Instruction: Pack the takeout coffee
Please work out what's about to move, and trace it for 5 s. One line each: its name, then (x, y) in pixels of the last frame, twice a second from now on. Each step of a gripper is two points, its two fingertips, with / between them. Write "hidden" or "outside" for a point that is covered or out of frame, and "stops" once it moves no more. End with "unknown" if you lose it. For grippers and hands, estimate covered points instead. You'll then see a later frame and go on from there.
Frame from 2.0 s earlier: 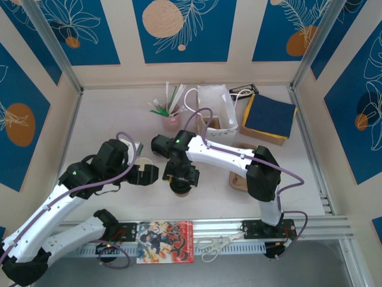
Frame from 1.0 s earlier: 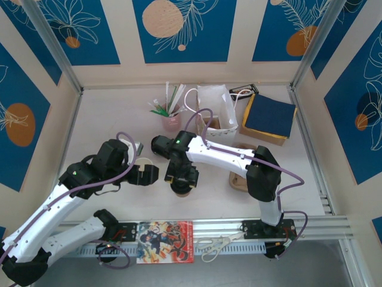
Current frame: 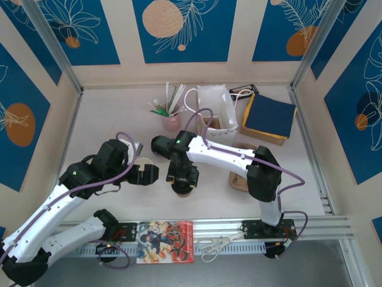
brown coffee cup with black lid: (182, 187) (193, 178) (204, 169) (215, 156) (224, 128) (224, 111) (218, 107) (212, 115) (213, 118) (214, 124) (216, 132)
robot's left gripper: (135, 168)/(156, 171) (133, 162)/(155, 164) (135, 156)/(157, 158) (145, 150)/(166, 151) (157, 148)/(177, 148) (161, 146)/(180, 146) (161, 148)/(180, 148) (161, 148)/(180, 148) (161, 148)/(180, 149) (161, 149)/(180, 149) (160, 151)/(179, 152)
robot's right gripper: (177, 182)/(191, 184) (180, 180)/(195, 181) (191, 173)/(208, 174) (213, 152)/(230, 156) (227, 124)/(243, 130) (226, 105)/(241, 112) (215, 103)/(230, 108) (208, 111)/(223, 113) (208, 115)/(223, 116) (209, 121)/(224, 122) (210, 132)/(225, 132)

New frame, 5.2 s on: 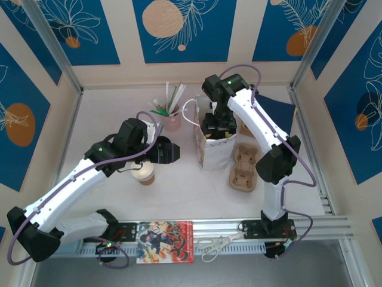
brown coffee cup with black lid: (216, 136) (217, 141) (214, 141) (210, 140) (207, 139) (206, 141) (208, 143) stops
white paper bag with handles: (214, 132) (213, 137) (211, 138) (208, 138) stops
robot's left gripper: (160, 152)/(179, 152) (160, 152)/(178, 153) (156, 155)/(175, 156) (155, 156)/(175, 156) (156, 157)/(175, 157) (157, 157)/(176, 157) (151, 155)/(171, 155) stops
robot's right gripper: (210, 137)/(225, 136) (211, 144)/(226, 142) (207, 142)/(222, 140) (204, 140)/(218, 138) (200, 139)/(215, 136) (199, 141)/(214, 139) (202, 144)/(216, 141) (202, 143)/(217, 141) (203, 145)/(217, 142) (203, 148)/(218, 145) (203, 148)/(218, 145)

